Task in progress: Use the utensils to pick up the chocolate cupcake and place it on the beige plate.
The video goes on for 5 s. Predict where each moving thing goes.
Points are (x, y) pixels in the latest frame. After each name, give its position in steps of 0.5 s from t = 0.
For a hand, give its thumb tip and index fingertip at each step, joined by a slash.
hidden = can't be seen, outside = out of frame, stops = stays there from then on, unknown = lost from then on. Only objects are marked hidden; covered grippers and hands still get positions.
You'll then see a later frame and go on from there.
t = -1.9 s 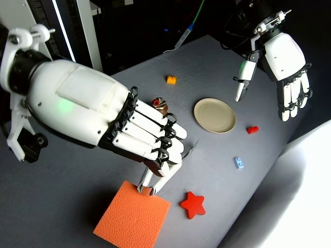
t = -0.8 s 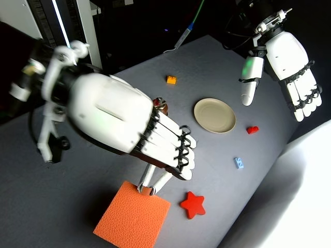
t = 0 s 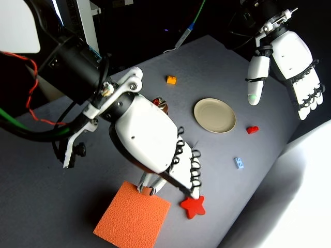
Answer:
left robot hand: (157, 136)/(193, 160) (162, 138)/(199, 159) (163, 139)/(200, 159) (163, 141)/(200, 160) (162, 142)/(199, 160) (160, 145)/(196, 162) (158, 148)/(193, 163) (157, 150)/(193, 165) (157, 153)/(193, 165) (156, 154)/(193, 166) (156, 155)/(193, 166)
right robot hand: (253, 104)/(303, 118) (251, 105)/(304, 120) (250, 107)/(303, 123) (247, 107)/(299, 124) (244, 107)/(296, 124) (244, 107)/(297, 124) (245, 107)/(298, 124) stops

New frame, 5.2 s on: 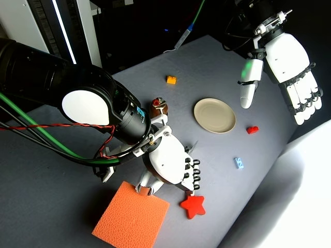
orange foam block: (131, 218) (131, 218) (130, 218) (129, 219) (128, 220) (125, 222) (125, 224) (126, 225) stops
left robot hand: (156, 156)/(193, 166) (156, 156)/(193, 166) (156, 156)/(192, 166) (156, 157)/(188, 166) (155, 158)/(183, 166) (154, 160)/(177, 166) (154, 160)/(174, 165) (154, 161)/(174, 165) (155, 161)/(173, 165) stops

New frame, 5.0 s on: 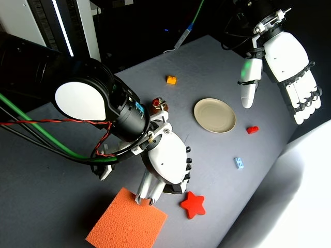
metal tongs: (160, 166) (158, 165) (155, 162) (152, 152) (150, 138) (154, 129) (158, 124) (155, 123) stops
left robot hand: (155, 159)/(173, 163) (154, 158)/(172, 162) (152, 154)/(170, 158) (147, 144)/(165, 148) (144, 130)/(162, 133) (147, 122)/(165, 124) (151, 119)/(168, 120) (148, 118)/(166, 119) (147, 119)/(165, 121) stops

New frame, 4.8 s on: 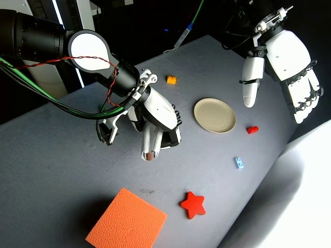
metal tongs: (155, 124) (155, 124) (156, 122) (161, 118) (166, 115) (183, 115) (204, 116) (213, 118) (214, 122) (211, 123) (211, 125)
left robot hand: (148, 119)/(163, 121) (148, 119)/(163, 121) (149, 118)/(162, 121) (153, 117)/(167, 120) (157, 116)/(173, 119) (174, 117)/(190, 119) (196, 117)/(211, 119) (205, 119)/(220, 121) (206, 123)/(221, 124) (203, 124)/(218, 125) (203, 126)/(218, 127)

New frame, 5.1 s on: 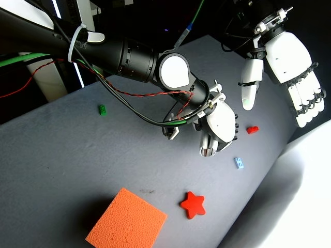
metal tongs: (211, 126) (211, 127) (211, 128) (212, 129) (212, 130) (212, 131) (212, 130) (212, 130) (212, 131) (211, 131) (210, 133)

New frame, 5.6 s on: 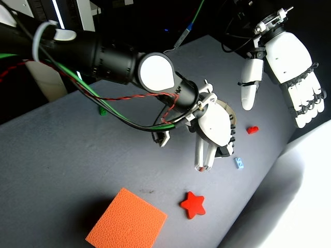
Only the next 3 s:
metal tongs: (208, 135) (188, 135) (167, 134) (159, 133) (161, 136) (160, 138) (158, 139)
left robot hand: (198, 131)/(221, 132) (178, 129)/(200, 132) (158, 128)/(180, 132) (150, 127)/(172, 130) (151, 129)/(173, 129) (150, 130)/(176, 129) (148, 131)/(178, 130)

